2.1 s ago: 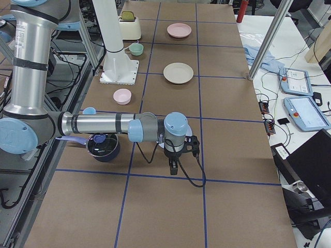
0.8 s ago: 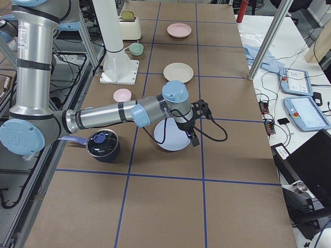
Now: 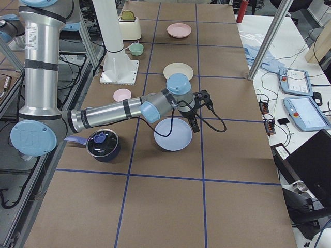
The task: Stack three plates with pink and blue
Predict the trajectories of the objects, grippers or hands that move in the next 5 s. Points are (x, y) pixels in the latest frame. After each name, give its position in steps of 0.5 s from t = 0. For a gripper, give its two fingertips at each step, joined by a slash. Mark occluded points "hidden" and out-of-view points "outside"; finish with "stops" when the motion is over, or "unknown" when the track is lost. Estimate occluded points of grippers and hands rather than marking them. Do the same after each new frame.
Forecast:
pink plate: (179, 30) (179, 30) (179, 30) (179, 30) (178, 31) (181, 31) (184, 29) (191, 40) (196, 51) (189, 59) (181, 67)
robot's left gripper: outside (189, 5)/(186, 8) (184, 19)/(183, 22) (182, 26)/(181, 28) (181, 27)/(181, 27) (182, 27)/(181, 27) (186, 26)/(186, 26) (197, 28)/(197, 28) (195, 46)/(195, 46) (185, 58)/(185, 58) (179, 63)/(179, 63)

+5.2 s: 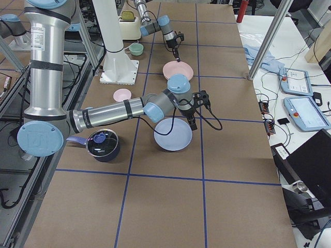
blue plate: (173, 134) (173, 134) (173, 134) (173, 134) (173, 134) (177, 126) (183, 112) (192, 89) (197, 64) (186, 66) (179, 68)
robot's left gripper: (178, 63)/(178, 63) (181, 47)/(179, 51) (190, 26)/(186, 31) (192, 19)/(188, 25) (192, 19)/(188, 25) (192, 19)/(188, 25) (192, 19)/(188, 25) (192, 19)/(188, 24) (197, 11)/(192, 17) (199, 7)/(194, 12) (199, 6)/(194, 12)
robot's right gripper: (190, 114)/(194, 129) (188, 116)/(191, 130) (179, 124)/(181, 137) (175, 138)/(176, 149) (174, 145)/(174, 154) (173, 148)/(173, 153) (176, 138)/(176, 138) (194, 101)/(194, 101) (192, 72)/(192, 73) (180, 74)/(180, 74) (175, 77)/(175, 78)

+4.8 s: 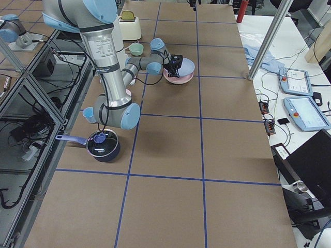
robot's left gripper: (199, 6)/(194, 12) (199, 6)/(194, 12) (198, 6)/(193, 12) outside/(194, 5) outside outside outside outside outside outside/(184, 1) outside/(184, 1)
robot's right gripper: (177, 76)/(176, 77) (174, 76)/(173, 80) (185, 74)/(184, 83) (201, 83)/(204, 94) (198, 115)/(204, 129) (177, 145)/(179, 162) (172, 154)/(173, 171) (170, 157)/(172, 174) stops

